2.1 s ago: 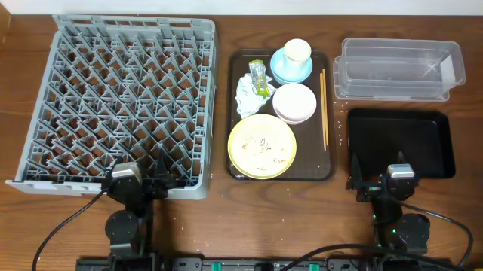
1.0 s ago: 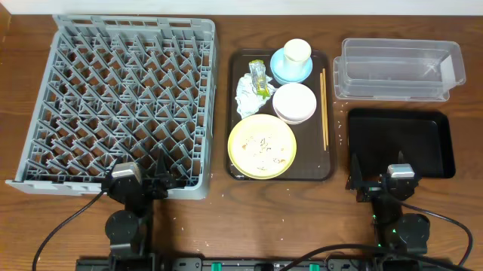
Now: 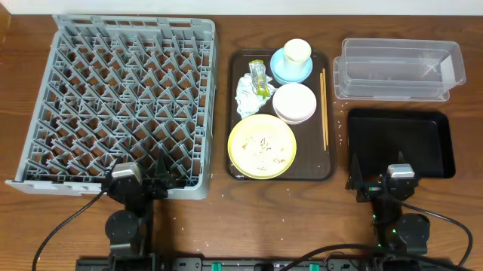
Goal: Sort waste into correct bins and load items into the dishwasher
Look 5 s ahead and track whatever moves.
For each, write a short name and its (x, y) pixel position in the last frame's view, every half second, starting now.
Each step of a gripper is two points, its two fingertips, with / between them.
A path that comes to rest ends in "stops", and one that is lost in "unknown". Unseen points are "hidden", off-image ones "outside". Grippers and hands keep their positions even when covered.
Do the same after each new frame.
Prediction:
right gripper: (354, 154)/(401, 152) (354, 154)/(401, 152) (354, 154)/(401, 152) (354, 154)/(401, 152) (354, 154)/(401, 152) (352, 155)/(398, 151) (341, 160)/(385, 146) (331, 170)/(368, 145) (408, 160)/(433, 142) (352, 96)/(403, 59) (275, 56)/(305, 41)

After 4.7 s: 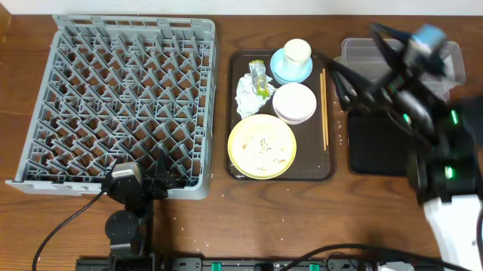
yellow-green snack wrapper: (259, 78) (259, 78) (259, 78) (259, 78) (259, 78) (257, 76) (255, 71) (253, 67) hidden hidden (382, 67)
right gripper: (318, 54)/(373, 26) (246, 58)/(260, 51) (239, 70)/(255, 73) (248, 76)/(259, 80) (250, 83)/(266, 82) (248, 86)/(266, 83) (252, 84)/(263, 82) (255, 81)/(261, 80) (298, 35)/(304, 36) (383, 51)/(389, 56) (383, 47)/(395, 57)

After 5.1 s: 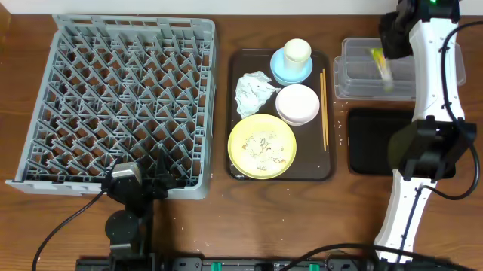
yellow-green snack wrapper: (382, 67) (373, 80) (373, 80) (373, 80) (373, 80) (373, 80) (373, 80) (373, 80) (373, 80) (373, 80) hidden
crumpled white napkin: (254, 94) (254, 94) (254, 94) (253, 95) (252, 96) (251, 78) (248, 32) (356, 39) (406, 61) (409, 73) (408, 75)
right gripper: (383, 47)/(396, 57) (340, 14)/(365, 39) (248, 57)/(255, 65) (246, 76)/(254, 80) (244, 95)/(253, 94) (246, 88)/(254, 86) (253, 39)/(258, 42) (361, 44)/(366, 47) (402, 42)/(413, 58) (377, 34)/(387, 20) (305, 73)/(318, 73)

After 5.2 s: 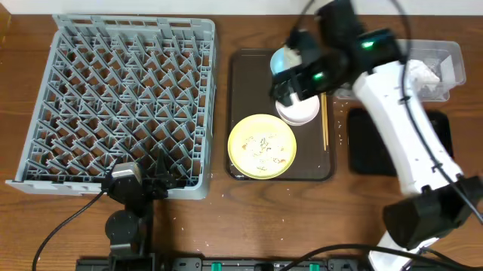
left gripper: (118, 157)/(161, 151) (118, 157)/(161, 151) (118, 157)/(161, 151) (127, 155)/(168, 153) (149, 149)/(183, 156) (170, 137)/(195, 152) (186, 120)/(211, 136) (172, 111)/(191, 117) (146, 109)/(160, 117) (122, 110)/(134, 121) (109, 123)/(131, 143)
right gripper: (273, 93)/(288, 104) (293, 66)/(297, 86) (361, 66)/(363, 83) (364, 66)/(369, 81) (360, 61)/(367, 77) (360, 61)/(367, 78) (360, 59)/(368, 76) (336, 73)/(345, 89) (300, 95)/(311, 109) (263, 116)/(274, 130) (224, 138)/(235, 154)

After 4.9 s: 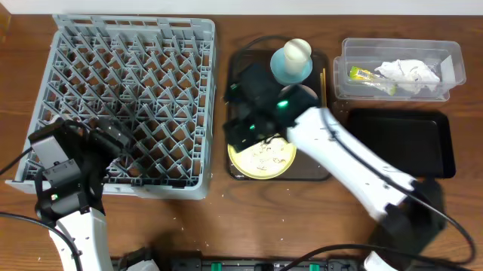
left gripper: (110, 120)/(132, 140) (104, 131)/(128, 153) (105, 135)/(129, 155) (105, 135)/(129, 155) (105, 135)/(129, 155) (106, 137)/(130, 157) (106, 137)/(130, 157) (117, 139)/(140, 160) stops
right gripper: (226, 132)/(237, 149) (216, 160)/(229, 173) (222, 156)/(239, 166) (245, 135)/(275, 132) (256, 123)/(286, 124) (262, 125)/(292, 124) (259, 109)/(285, 105) (266, 100)/(293, 98) (270, 105)/(297, 102) (270, 113)/(290, 110) (268, 110)/(282, 108)

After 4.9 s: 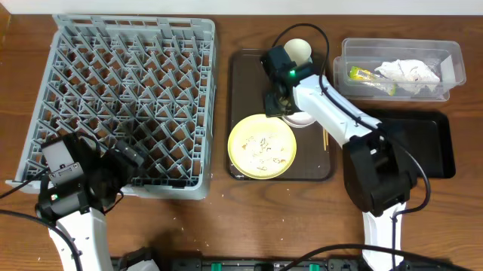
pale pink bowl: (298, 107) (277, 90) (213, 88) (149, 85) (123, 90) (122, 102) (132, 100) (147, 96) (152, 95) stops
left gripper: (121, 141)/(143, 160) (116, 140)/(140, 160) (109, 141)/(132, 161) (102, 142)/(124, 161) stops
right gripper: (271, 115)/(286, 112) (259, 91)/(266, 91) (201, 88)/(206, 89) (143, 84)/(146, 87) (117, 87)/(120, 90) (116, 98)/(118, 101) (136, 81)/(140, 89) (164, 57)/(172, 69) (227, 35)/(234, 53) (268, 50)/(288, 56) (277, 66)/(302, 67)

